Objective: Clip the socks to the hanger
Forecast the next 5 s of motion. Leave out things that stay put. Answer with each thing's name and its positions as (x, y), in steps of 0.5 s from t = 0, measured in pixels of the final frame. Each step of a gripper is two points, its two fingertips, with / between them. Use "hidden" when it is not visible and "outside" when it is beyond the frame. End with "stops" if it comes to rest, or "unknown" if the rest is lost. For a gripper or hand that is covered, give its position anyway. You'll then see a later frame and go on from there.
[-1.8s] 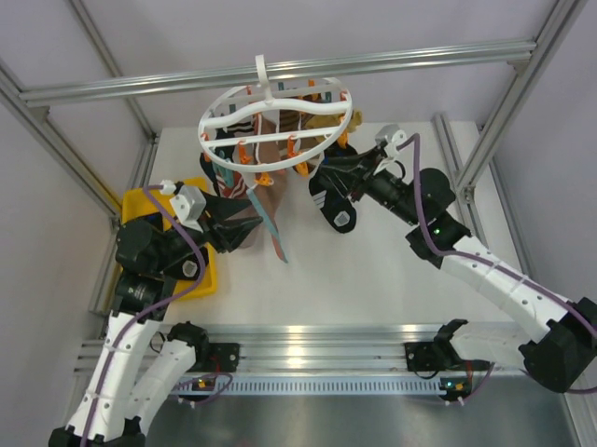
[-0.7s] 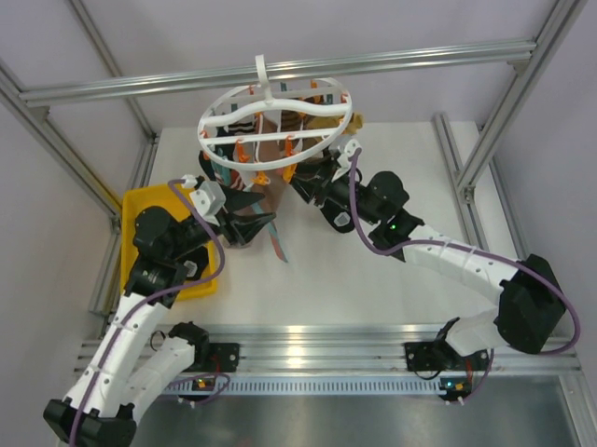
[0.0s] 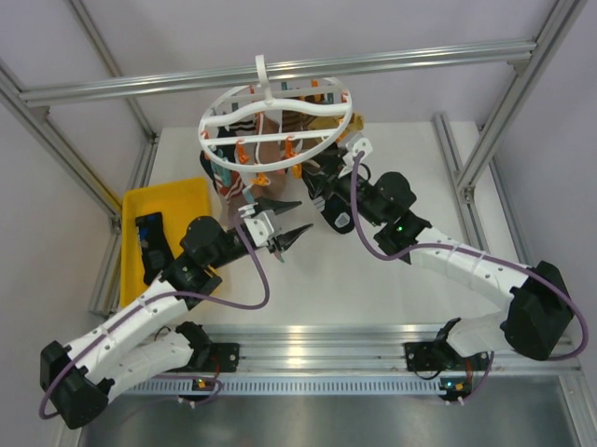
robot's left gripper: (302, 203)/(312, 223) (304, 203)/(314, 222) (297, 200)/(310, 219) (289, 190)/(305, 207) (276, 171)/(293, 182) (273, 157)/(288, 166) (285, 161)/(289, 164) (280, 159)/(284, 162) (281, 164)/(284, 167) stops
robot's right gripper: (294, 164)/(306, 153) (295, 160)/(316, 145) (283, 164)/(301, 148) (287, 157)/(289, 154) (285, 160)/(288, 158) (283, 160)/(285, 157) (281, 161)/(283, 159) (277, 167)/(289, 154) (283, 167)/(291, 154) stops

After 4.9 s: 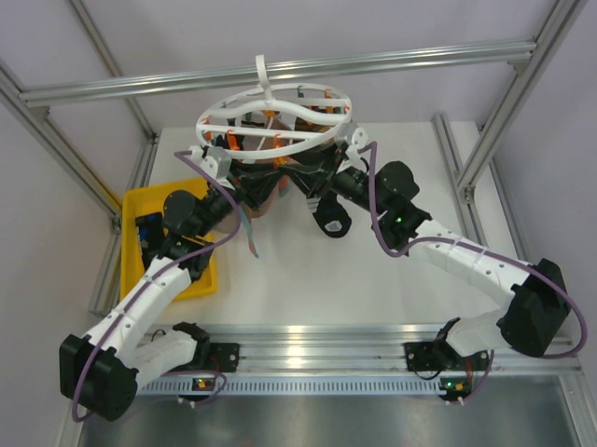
robot's left gripper: (282, 165)/(285, 168) (282, 165)/(285, 168) (283, 164)/(286, 167) (281, 164)/(284, 167) (283, 164)/(285, 167) (289, 174)/(290, 176) (291, 180)/(291, 180) (282, 175)/(285, 178) (274, 169)/(290, 184) (280, 161)/(300, 176) (269, 153)/(294, 169)
robot's right gripper: (279, 164)/(287, 153) (303, 156)/(304, 154) (296, 184)/(300, 181) (290, 166)/(302, 156) (283, 156)/(292, 145) (285, 154)/(291, 144) (285, 166)/(287, 157) (284, 166)/(288, 158) (294, 183)/(298, 175) (291, 200)/(295, 189) (290, 191)/(296, 179)

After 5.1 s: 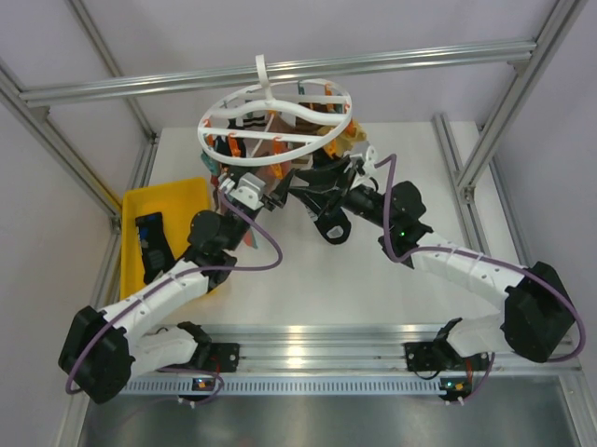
robot's left gripper: (269, 152)/(293, 167) (277, 154)/(282, 157) (277, 155)/(283, 158) (272, 150)/(283, 157) (277, 152)/(282, 155) (278, 153)/(283, 157) (279, 155)/(284, 159) (280, 157)/(284, 161) (274, 160)/(288, 175) (248, 203)/(263, 217) (189, 213)/(208, 212)
robot's right gripper: (289, 187)/(295, 174) (280, 175)/(289, 160) (278, 159)/(286, 147) (277, 155)/(278, 154) (274, 156)/(274, 155) (273, 159)/(283, 144) (268, 156)/(278, 140) (263, 153)/(270, 139) (263, 148)/(266, 142) stops

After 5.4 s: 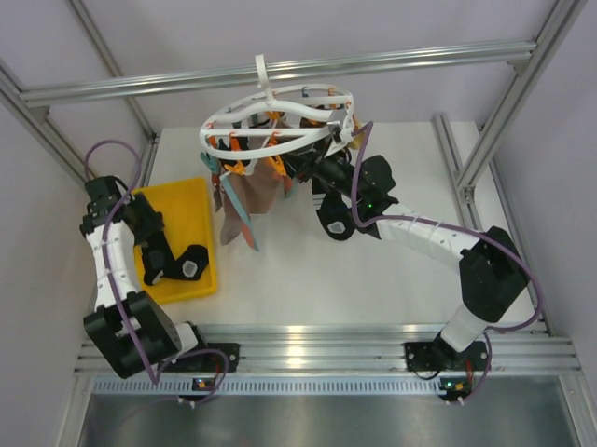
black sock with white patches: (167, 255) (167, 250) (168, 241) (169, 233) (198, 236) (253, 251) (277, 250) (269, 238) (267, 230) (268, 227) (268, 224)
robot's left gripper: (145, 238)/(162, 227) (144, 237)/(166, 230) (143, 228)/(162, 223) (165, 223)/(165, 223) (179, 183)/(179, 183) (258, 219)/(258, 219) (269, 197)/(269, 197) (261, 182)/(261, 182) (260, 179)/(260, 179) stops

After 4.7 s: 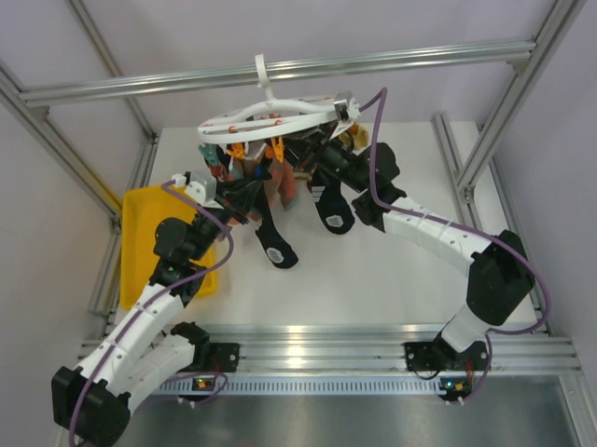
black sock with white patches: (269, 225) (268, 224) (267, 224) (268, 223) (270, 220) (272, 216) (275, 220) (281, 226) (287, 232) (297, 226) (301, 221)
robot's left gripper: (260, 176)/(260, 176) (260, 175)/(260, 175) (258, 175)/(258, 175) (262, 174)/(262, 174) (262, 170)/(262, 170) (263, 163)/(263, 163) (265, 163)/(265, 163) (268, 165)/(269, 166) (270, 180)/(283, 193) (266, 205)/(286, 228) (248, 231)/(273, 248)
robot's right gripper: (268, 136)/(271, 132) (268, 134)/(272, 130) (269, 132)/(272, 129) (269, 132)/(272, 129) (269, 132)/(272, 129) (268, 133)/(271, 129) (266, 137)/(274, 128) (266, 145)/(281, 132) (280, 170)/(298, 157) (292, 192)/(311, 177) (303, 231)/(319, 209)

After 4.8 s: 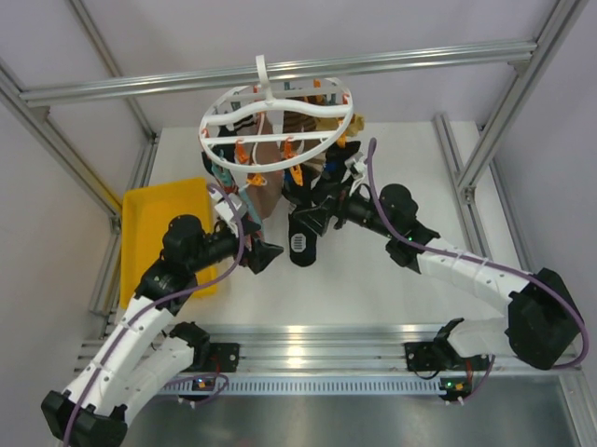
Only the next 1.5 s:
robot's left gripper: (261, 227)/(282, 247) (228, 230)/(256, 246) (178, 235)/(213, 250) (157, 240)/(196, 252)
robot's right gripper: (296, 213)/(314, 196) (334, 240)/(355, 213) (386, 229)/(417, 206) (401, 231)/(434, 209)

